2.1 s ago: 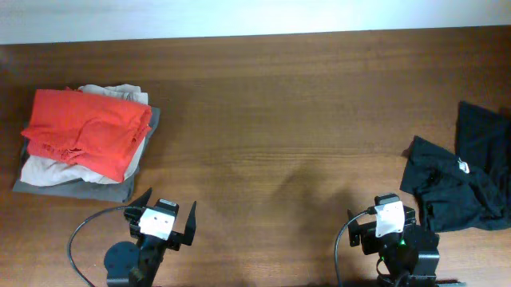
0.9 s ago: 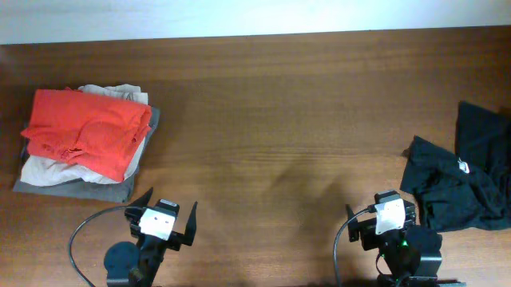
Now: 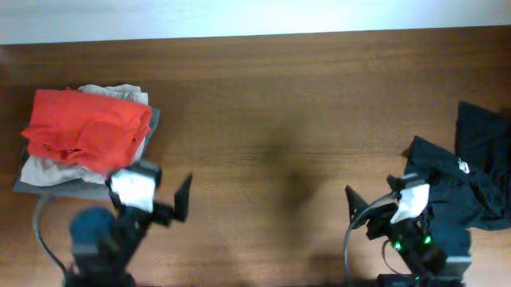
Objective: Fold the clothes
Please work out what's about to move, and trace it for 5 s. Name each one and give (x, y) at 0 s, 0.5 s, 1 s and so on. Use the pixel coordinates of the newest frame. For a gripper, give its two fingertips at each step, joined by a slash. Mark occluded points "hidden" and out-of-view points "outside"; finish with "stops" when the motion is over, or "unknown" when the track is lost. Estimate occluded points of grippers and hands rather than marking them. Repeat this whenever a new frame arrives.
dark T-shirt with white logo: (466, 175) (466, 175) (466, 175) (466, 175) (450, 158) (416, 149) (369, 145) (346, 145) (344, 145) (342, 138) (340, 113)
robot's left gripper: (145, 156)/(191, 170) (163, 112)/(203, 124) (160, 116)/(200, 126) (158, 116)/(199, 125) (157, 112)/(198, 122) (157, 110)/(198, 120) (157, 110)/(198, 120) (159, 110)/(199, 120) (219, 115)/(246, 128) (235, 124)/(260, 137) (235, 124)/(260, 137)
robot's right gripper: (351, 185)/(391, 177) (375, 148)/(417, 160) (432, 179)/(453, 200) (426, 199)/(432, 206) (415, 150)/(415, 150) (330, 94)/(331, 94) (263, 134)/(265, 133) (290, 129)/(308, 126) (352, 142)/(372, 150) (355, 155)/(355, 155) (360, 86)/(360, 86)

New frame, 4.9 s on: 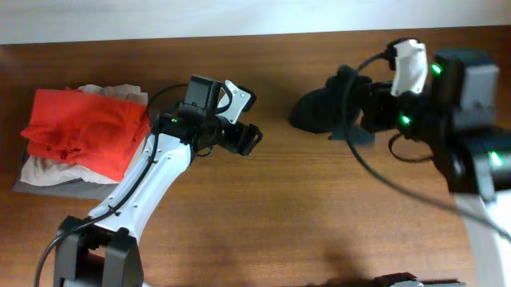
dark T-shirt with white logo: (339, 108) (344, 135) (345, 143) (343, 143) (341, 142) (347, 134) (360, 121) (372, 109) (399, 115) (436, 134) (394, 67)
robot's left gripper: (235, 124)/(260, 137) (235, 124)/(260, 138) (228, 126)/(258, 140) (222, 120)/(255, 136) (220, 114)/(253, 130) (219, 115)/(253, 131) (219, 112)/(253, 129) (217, 105)/(253, 124) (217, 105)/(253, 124) (217, 106)/(252, 125) (232, 103)/(266, 125)
robot's right gripper: (357, 90)/(358, 89) (356, 85)/(364, 85) (368, 127)/(383, 130) (340, 180)/(356, 181) (337, 180)/(357, 182) (348, 195)/(348, 195) (356, 95)/(357, 95) (396, 37)/(396, 37) outside (435, 58)/(435, 59) outside

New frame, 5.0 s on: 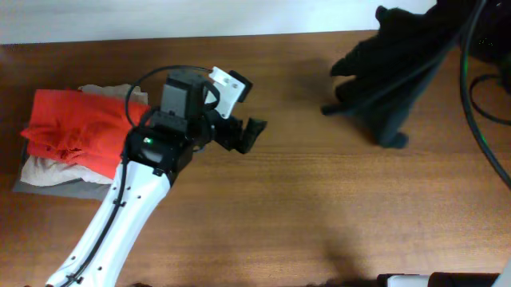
dark T-shirt with white logo: (394, 67) (390, 96) (372, 100) (354, 104) (323, 113) (313, 116) (307, 116) (274, 110) (261, 106) (254, 102) (249, 93)
robot's left gripper: (232, 103)/(266, 125) (249, 97)/(281, 123) (262, 86)/(292, 117) (285, 66)/(309, 109) (295, 63)/(315, 110) (295, 70)/(309, 99) (292, 76)/(292, 76) (273, 43)/(273, 43) (260, 32)/(260, 32) (252, 28)/(252, 28) (249, 17)/(249, 17)
robot's right gripper: outside outside (433, 8)/(433, 9) (365, 29)/(365, 29) (338, 33)/(339, 33) (311, 45)/(311, 45) (324, 48)/(326, 48) (357, 60)/(365, 60) (345, 84)/(368, 87) (293, 133)/(308, 132) (274, 145)/(291, 140)

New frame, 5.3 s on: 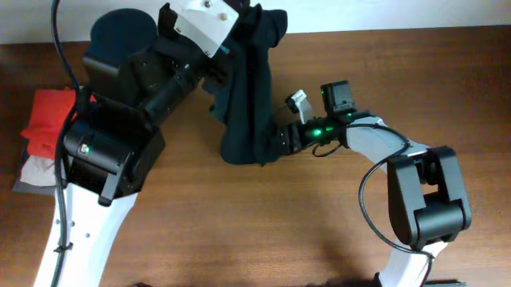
dark T-shirt with white logo: (246, 88) (239, 82) (254, 83) (275, 86) (283, 87) (284, 62) (295, 68) (295, 116) stops
robot's left gripper: (247, 13)/(247, 13) (242, 5)/(242, 5) outside (213, 0)/(213, 0) (186, 7)/(186, 7) outside outside (197, 70)/(208, 79) (231, 56)/(241, 64) (241, 99)/(246, 104) (240, 104)/(248, 109)
robot's right gripper: (267, 141)/(279, 136) (257, 147)/(271, 140) (256, 144)/(257, 143) (350, 88)/(350, 88) (417, 69)/(417, 69) (420, 41)/(420, 41) (412, 50)/(412, 50) (393, 107)/(396, 107) (390, 120)/(400, 124) (351, 133)/(373, 143) (351, 130)/(375, 141)

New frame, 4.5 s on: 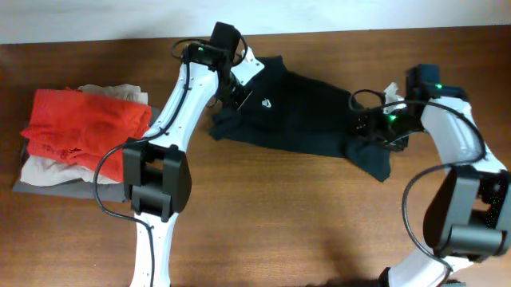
dark T-shirt with white logo: (297, 117) (297, 117) (296, 117) (294, 120) (291, 120) (290, 120) (290, 124) (289, 134) (287, 139) stops
robot's left gripper: (241, 99)/(246, 104) (240, 104)/(248, 109) (228, 124)/(228, 124) (215, 153)/(215, 153) (212, 146)/(212, 146) (214, 136)/(214, 136) (197, 134)/(197, 134) (193, 136)/(194, 136) (190, 118)/(203, 121) (220, 101)/(225, 103) (222, 118)/(225, 119)
robot's right gripper: (351, 133)/(373, 143) (351, 130)/(375, 141) (351, 132)/(375, 143) (351, 135)/(375, 145) (356, 149)/(380, 159) (367, 153)/(382, 161) (379, 177)/(379, 177) (365, 205)/(367, 206) (348, 153)/(377, 164) (365, 156)/(378, 163) (371, 161)/(371, 162)

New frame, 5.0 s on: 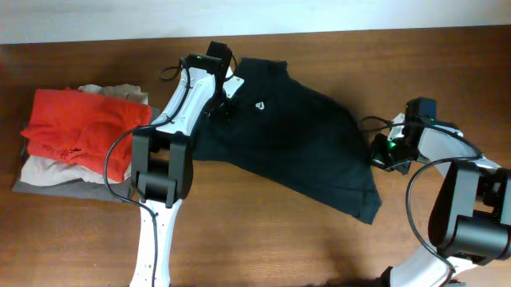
dark T-shirt with white logo: (287, 139) (300, 128) (299, 128) (299, 128) (303, 127) (306, 127) (306, 127) (306, 127) (306, 127) (306, 127) (305, 137)
robot's left gripper: (222, 118)/(225, 119) (222, 119)/(225, 120) (222, 119)/(225, 120) (222, 119)/(225, 120) (222, 120)/(225, 121) (222, 117)/(226, 119) (218, 73)/(220, 74) (183, 50)/(190, 53) (197, 93)/(208, 97) (214, 123)/(221, 126) (216, 160)/(216, 161)
robot's right gripper: (371, 161)/(371, 162) (396, 136)/(397, 136) (402, 133)/(402, 133) (394, 136)/(394, 137) (408, 109)/(408, 109) (424, 72)/(427, 73) (393, 94)/(394, 94) (399, 113)/(402, 113) (358, 157)/(369, 161) (363, 176)/(364, 177) (364, 209)/(364, 209)

